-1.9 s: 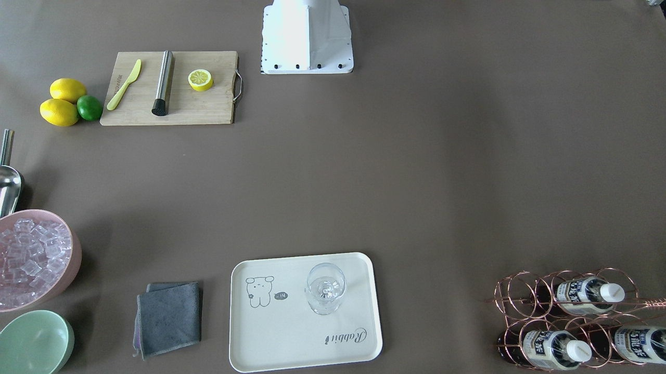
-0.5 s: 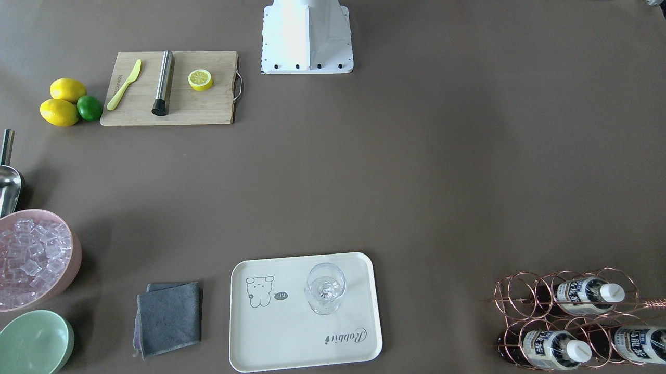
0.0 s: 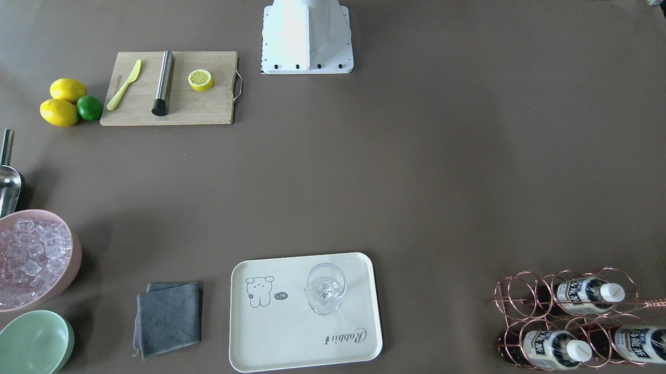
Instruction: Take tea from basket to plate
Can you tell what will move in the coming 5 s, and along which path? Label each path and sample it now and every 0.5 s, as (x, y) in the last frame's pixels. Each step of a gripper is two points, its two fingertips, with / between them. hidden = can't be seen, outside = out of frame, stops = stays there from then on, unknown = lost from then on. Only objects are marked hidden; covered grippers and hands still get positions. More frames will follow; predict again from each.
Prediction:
copper wire basket: (579, 318) (579, 318) (579, 318) (579, 318) (579, 318) (579, 318) (579, 318) (581, 314) (584, 306) (571, 286) (530, 245)
tea bottle with white cap: (544, 348) (544, 348) (544, 348) (544, 348) (544, 348) (544, 348) (544, 348) (549, 345) (558, 341) (545, 321) (498, 275)
tea bottle with white cap: (578, 295) (578, 295) (578, 295) (578, 295) (578, 295) (578, 295) (578, 295) (582, 291) (591, 283) (580, 263) (536, 222)
tea bottle with white cap: (633, 344) (633, 344) (633, 344) (633, 344) (633, 344) (633, 344) (633, 344) (635, 340) (639, 331) (626, 311) (585, 269)
robot's left gripper: outside outside/(643, 195) outside outside outside outside/(664, 265) outside/(663, 274) outside/(661, 282) outside outside outside

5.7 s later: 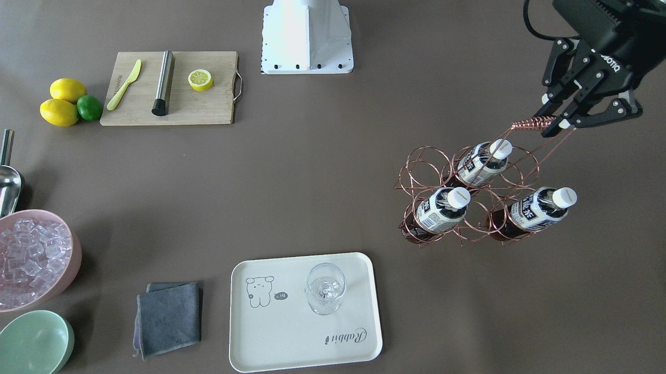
copper wire basket: (475, 190) (424, 158) (373, 127) (321, 114) (296, 116) (298, 120) (300, 121) (302, 118) stops
tea bottle with white cap: (436, 214) (387, 182) (337, 150) (282, 134) (253, 135) (256, 139) (259, 140) (263, 136) (265, 134) stops
tea bottle with white cap: (479, 167) (428, 138) (377, 108) (324, 98) (296, 101) (298, 105) (299, 105) (301, 100) (303, 97) stops
tea bottle with white cap: (532, 214) (477, 180) (423, 146) (366, 133) (338, 135) (340, 138) (342, 137) (344, 132) stops
robot's left gripper: (549, 138)/(541, 126) (508, 103)/(500, 92) (425, 67)/(419, 57) (331, 53)/(328, 43) (288, 48)/(285, 38) (292, 55)/(289, 46) (303, 62)/(300, 52) (308, 70)/(305, 60) (311, 72)/(309, 63) (319, 76)/(317, 66) (323, 78)/(320, 69)
robot's right gripper: outside outside outside outside outside outside outside outside outside outside (58, 167)/(24, 154)

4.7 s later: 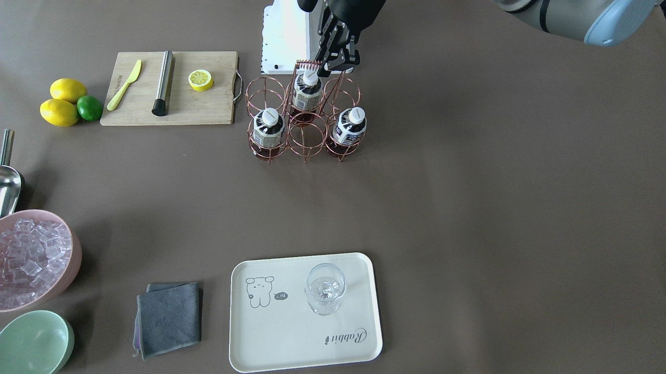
tea bottle with white cap: (267, 133) (267, 133) (267, 133) (267, 133) (266, 132) (265, 131) (263, 132) (257, 145) (237, 194) (217, 242) (223, 278)
robot's left gripper: (322, 77)/(319, 68) (323, 78)/(320, 68) (319, 70)/(316, 60) (318, 69)/(315, 59) (314, 67)/(311, 57) (313, 66)/(311, 57) (312, 66)/(310, 56) (312, 64)/(310, 55) (313, 66)/(311, 56) (313, 63)/(311, 53) (318, 55)/(316, 45)
robot's right gripper: outside (121, 165)/(86, 150) (222, 142)/(186, 124) (269, 130)/(232, 113) (282, 122)/(251, 108) (280, 118)/(260, 108) (277, 116)/(263, 109) (260, 115)/(246, 107) (225, 104)/(211, 95) (207, 186)/(191, 177) (210, 277)/(192, 270)

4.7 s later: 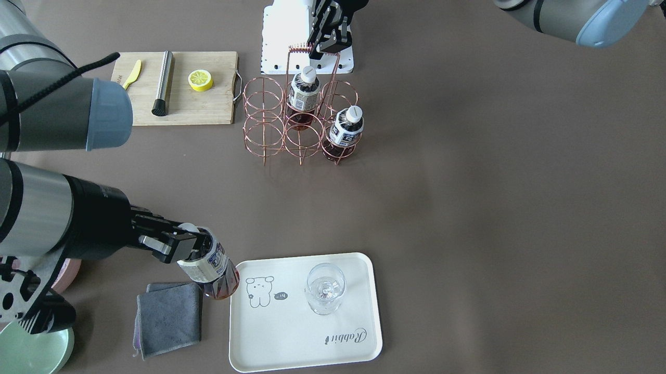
copper wire basket: (301, 112) (319, 115) (361, 139) (457, 197) (565, 253) (588, 288) (596, 306) (596, 313) stops
tea bottle with white cap: (208, 264) (234, 289) (256, 300) (268, 291) (270, 289) stops
tea bottle with white cap: (303, 98) (321, 99) (363, 118) (458, 169) (567, 223) (601, 262) (613, 283) (612, 291) stops
tea bottle with white cap: (344, 133) (366, 136) (415, 158) (518, 211) (623, 265) (640, 310) (646, 334) stops
robot's left gripper: (313, 59)/(311, 50) (330, 53)/(327, 43) (391, 60)/(385, 50) (541, 130)/(530, 119) outside outside outside outside outside outside outside
robot's right gripper: (202, 240)/(185, 230) (227, 287)/(208, 282) (261, 276)/(243, 274) (269, 271)/(251, 269) (269, 270)/(251, 269) (273, 271)/(243, 269) (272, 262)/(233, 260) (191, 212)/(146, 213) (70, 168)/(15, 175) outside outside

